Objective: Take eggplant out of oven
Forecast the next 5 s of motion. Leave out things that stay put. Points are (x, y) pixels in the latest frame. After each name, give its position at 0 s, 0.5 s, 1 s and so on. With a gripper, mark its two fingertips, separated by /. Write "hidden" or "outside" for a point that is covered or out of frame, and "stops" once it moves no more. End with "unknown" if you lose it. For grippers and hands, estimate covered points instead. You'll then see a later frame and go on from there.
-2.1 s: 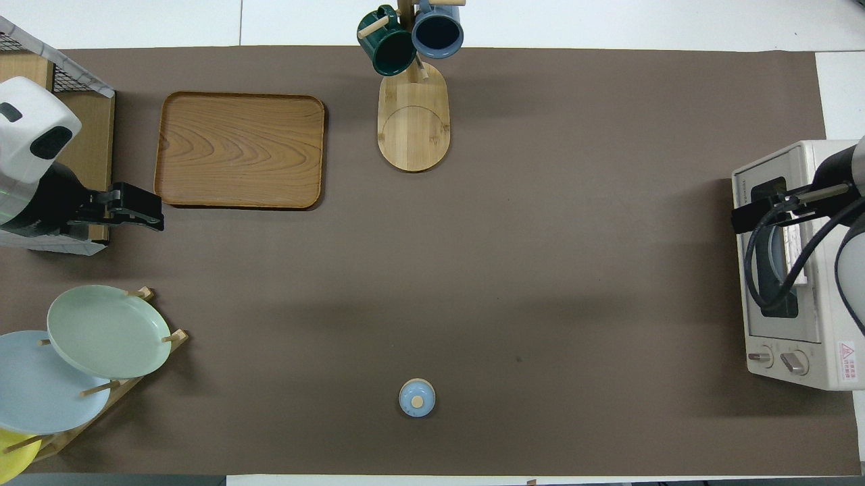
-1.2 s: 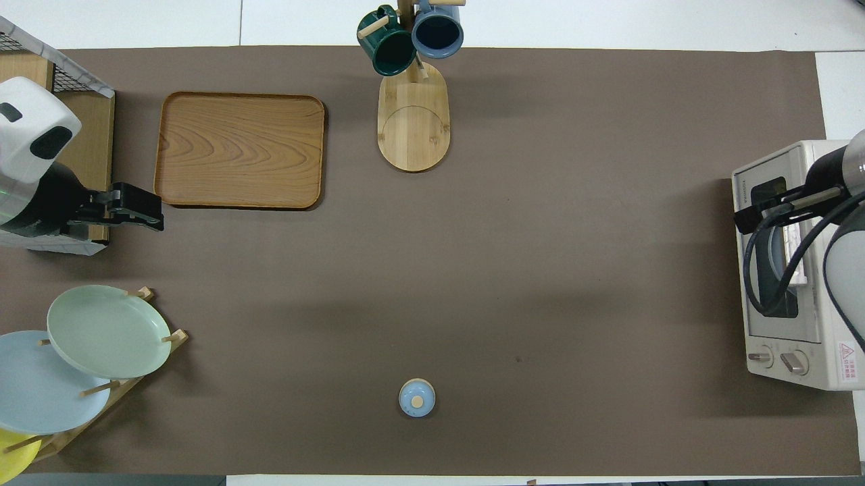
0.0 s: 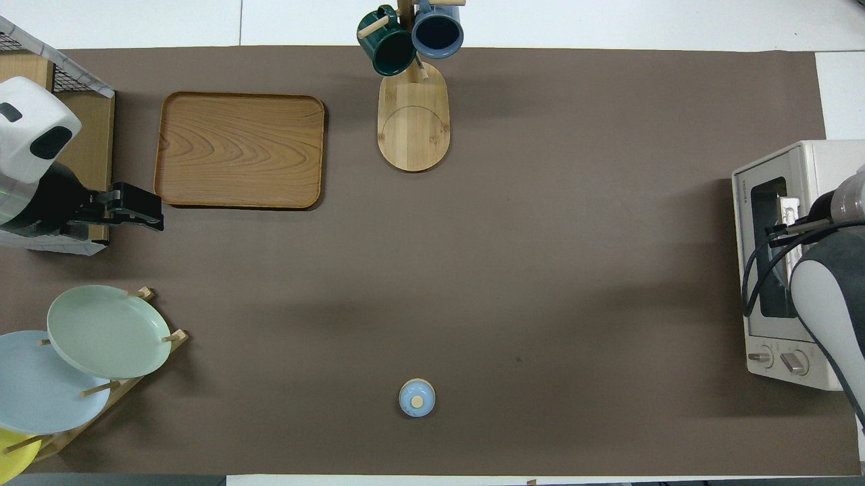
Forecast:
dark purple eggplant: hidden hidden hidden hidden hidden hidden hidden hidden hidden (765, 196) (741, 187)
light blue plate: hidden hidden hidden hidden hidden hidden hidden (803, 259) hidden hidden (760, 226)
oven door with glass window: (773, 244) (773, 244) (773, 244) (769, 245) (747, 246) (718, 249) (705, 251) stops
robot's right gripper: (790, 237)/(789, 237) (798, 237)/(798, 237) (803, 243)/(803, 243) (800, 243)/(800, 243) (737, 240)/(737, 241) (672, 230)/(671, 230) (653, 231)/(653, 231) (640, 221)/(639, 221) (693, 221)/(673, 224) (725, 241)/(698, 244) (720, 245)/(717, 246)

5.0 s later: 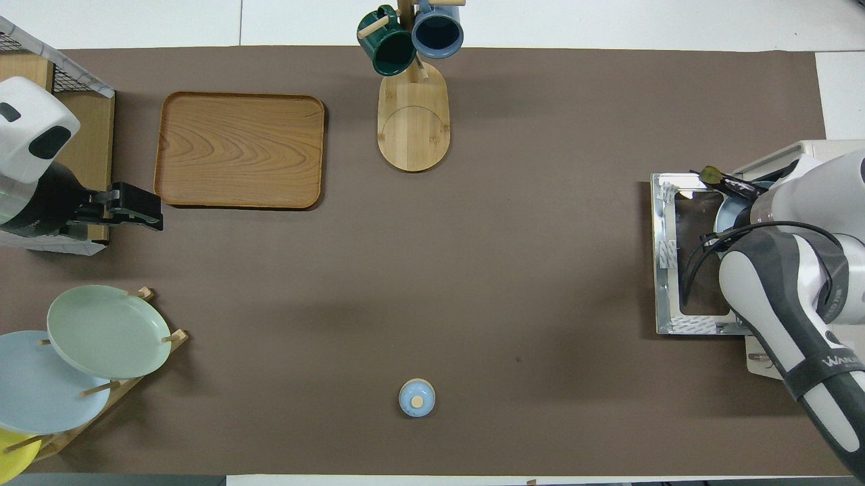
dark purple eggplant: (745, 188) (686, 172) (587, 180) (485, 222) (417, 252) stops
light blue plate: (764, 227) (709, 215) (618, 221) (510, 260) (435, 288) (430, 293) stops
robot's left gripper: (154, 220)/(83, 230) (154, 218)/(82, 228) (144, 204)/(72, 215) (136, 195)/(65, 208) (125, 193)/(54, 207) (124, 192)/(54, 207) (132, 181)/(66, 207) (249, 174)/(199, 215) (370, 191)/(343, 240) (416, 217)/(398, 263) (430, 238)/(414, 282)
robot's right gripper: (719, 246)/(716, 246) (669, 232)/(667, 233) (563, 248)/(562, 248) (457, 283)/(456, 284) (392, 307)/(391, 308) (388, 307)/(375, 311) (430, 268)/(410, 274) (559, 244)/(559, 244) (617, 240)/(617, 240) (631, 244)/(631, 244) (645, 246)/(644, 246)

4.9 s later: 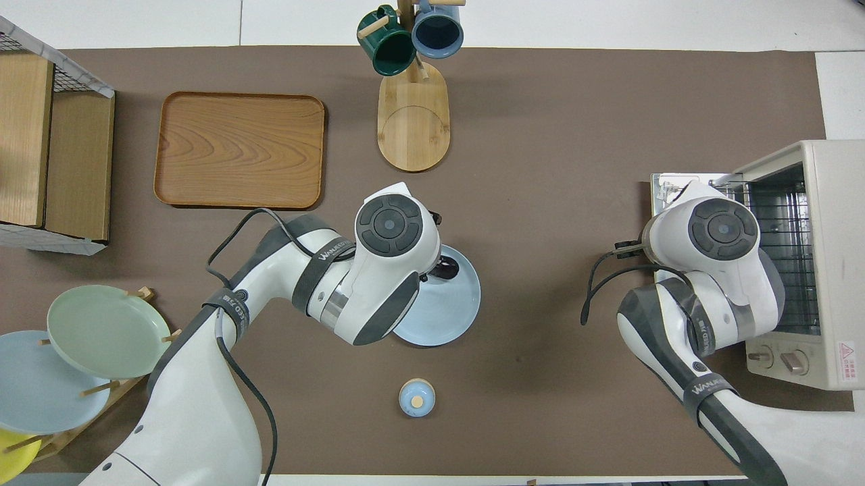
dark purple eggplant: (415, 257) (415, 257) (415, 257) (414, 256) (403, 237) (315, 179) (271, 152) (250, 141) (243, 142) stops
oven door with glass window: (700, 254) (700, 254) (708, 251) (742, 247) (772, 244) stops
robot's left gripper: (429, 234)/(413, 279) (428, 242)/(417, 276) (427, 243)/(417, 276) (426, 248)/(420, 269) (413, 229)/(406, 248) (323, 169)/(308, 184) (270, 148)/(252, 157) (258, 147)/(239, 150) (254, 146)/(232, 148) (260, 133)/(211, 137) (210, 123)/(150, 129)
robot's right gripper: (644, 246)/(644, 246) (648, 247)/(648, 247) (667, 231)/(667, 231) (718, 219)/(717, 219) (772, 216)/(771, 217) (785, 232)/(777, 235) (766, 223)/(738, 230) (781, 216)/(727, 230) (783, 208)/(718, 226) (780, 206)/(711, 221) (799, 198)/(728, 210)

